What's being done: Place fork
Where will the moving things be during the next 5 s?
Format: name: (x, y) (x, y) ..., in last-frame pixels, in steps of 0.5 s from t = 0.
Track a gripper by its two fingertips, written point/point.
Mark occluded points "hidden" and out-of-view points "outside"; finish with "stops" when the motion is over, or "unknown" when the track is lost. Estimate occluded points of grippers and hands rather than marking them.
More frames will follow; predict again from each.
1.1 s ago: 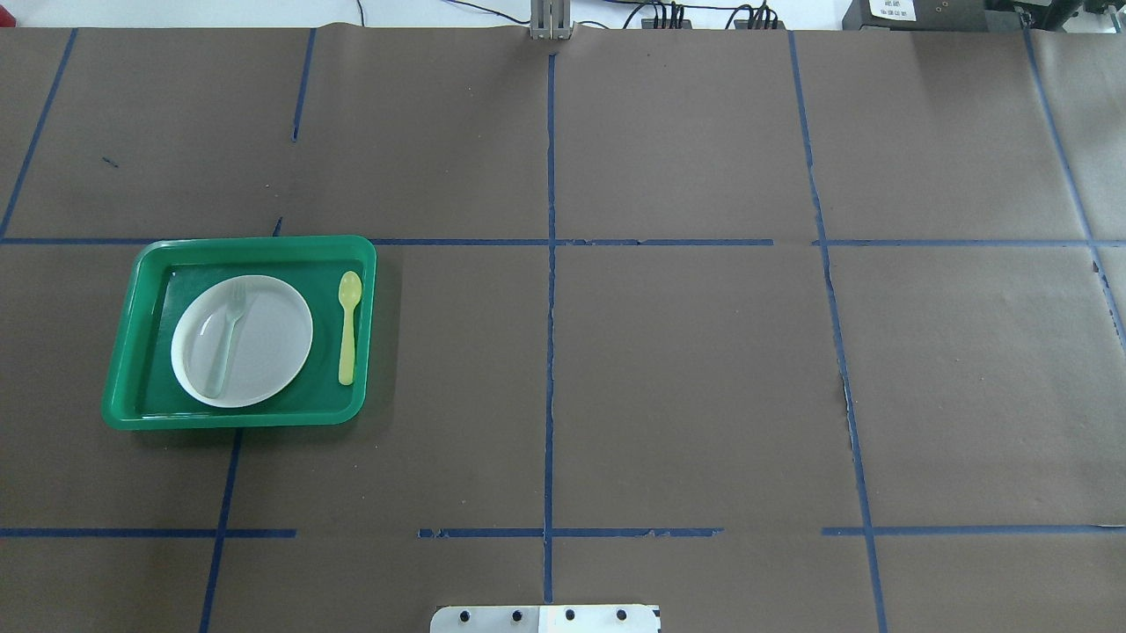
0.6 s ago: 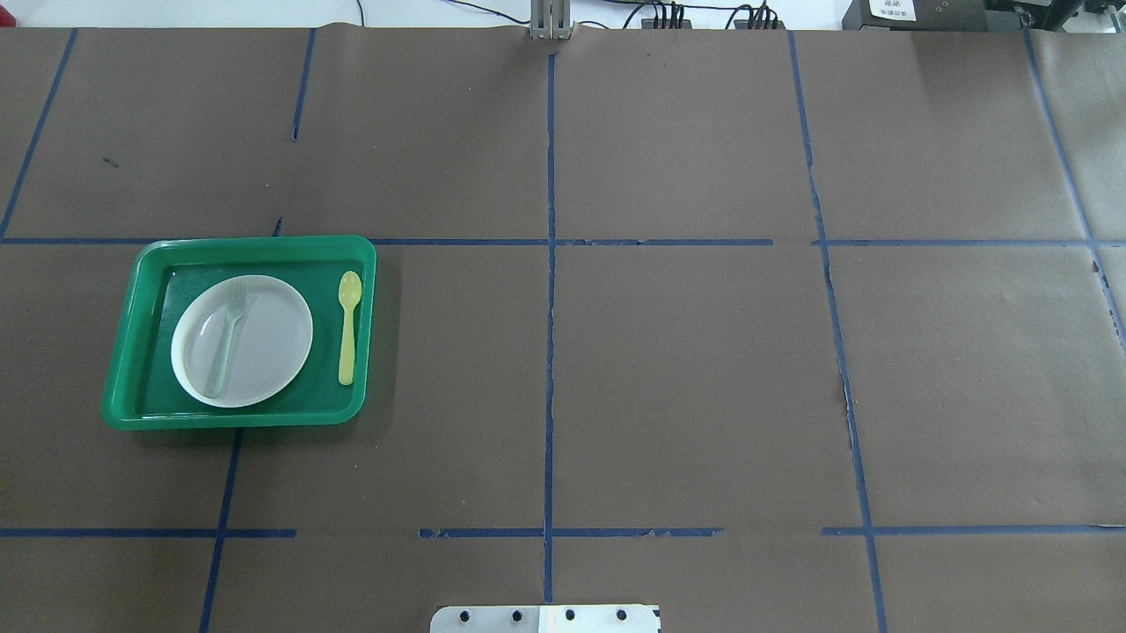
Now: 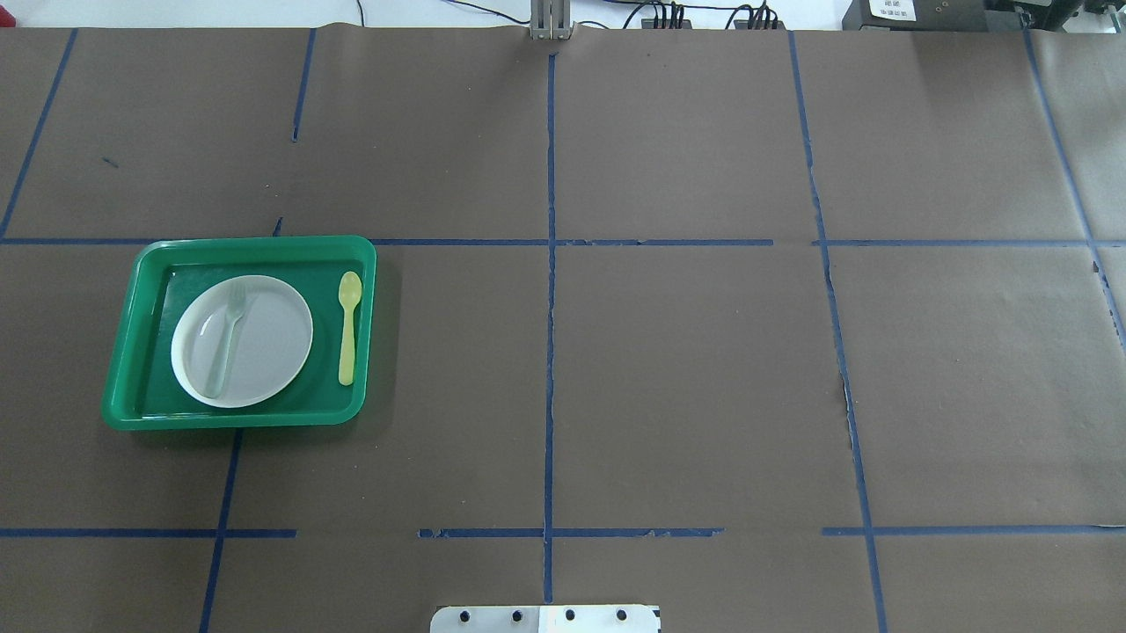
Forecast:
pale translucent plastic fork: (227, 339) (227, 339) (227, 339) (227, 339) (227, 339) (227, 339) (227, 339) (223, 337) (216, 334) (207, 326) (181, 320)
robot's left gripper: outside outside/(44, 260) (114, 296)/(182, 295) (174, 342)/(234, 340) (190, 357)/(241, 355) (199, 360)/(237, 359) (199, 361)/(233, 360) (204, 361)/(232, 360) (215, 362)/(225, 362) (217, 358)/(224, 358) (184, 349)/(191, 349)

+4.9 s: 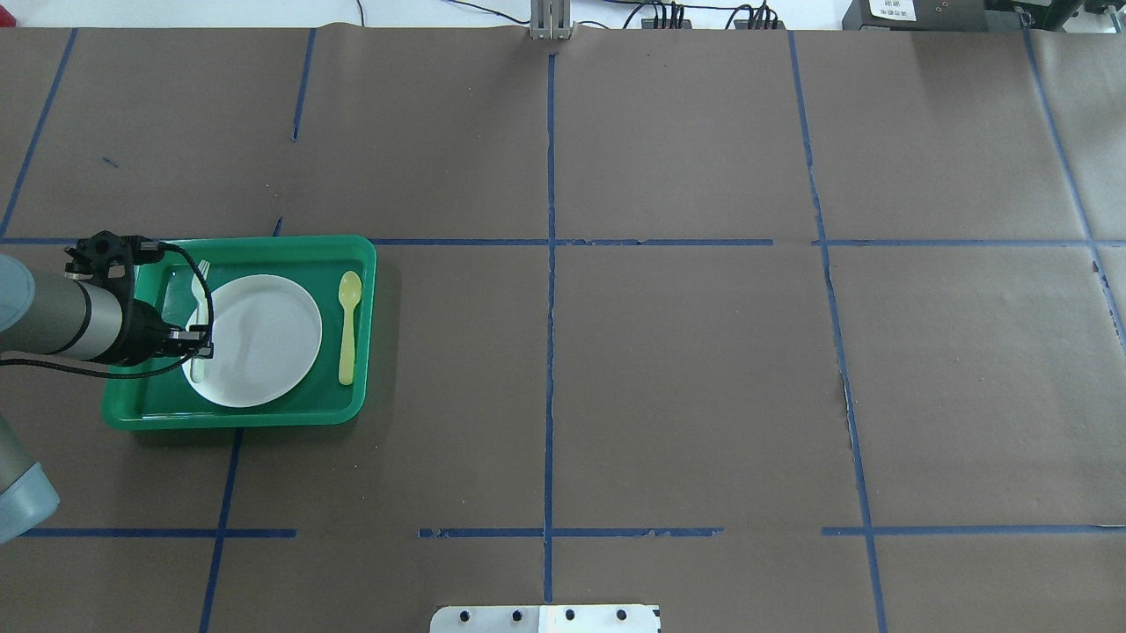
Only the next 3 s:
pale translucent plastic fork: (199, 320) (169, 324) (181, 334) stops
robot's left gripper: (200, 351)/(208, 351) (153, 355)/(163, 355) (117, 347)/(174, 349) (2, 305)/(71, 313) outside outside outside

